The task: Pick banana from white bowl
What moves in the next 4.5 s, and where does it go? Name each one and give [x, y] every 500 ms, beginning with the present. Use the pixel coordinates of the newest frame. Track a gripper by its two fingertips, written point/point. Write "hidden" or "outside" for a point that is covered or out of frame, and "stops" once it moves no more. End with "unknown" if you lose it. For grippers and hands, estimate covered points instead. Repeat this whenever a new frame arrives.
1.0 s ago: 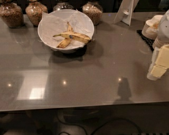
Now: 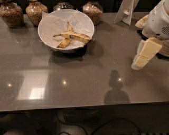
robot gripper with yellow fingers: [138, 68]/[134, 67] [118, 56]/[115, 55] [105, 49]/[103, 47] [97, 47]/[95, 45] [82, 42]/[81, 40] [70, 39]/[70, 37] [67, 40]/[67, 37] [69, 43]/[69, 39] [69, 47]/[71, 40] [72, 44]/[73, 39]

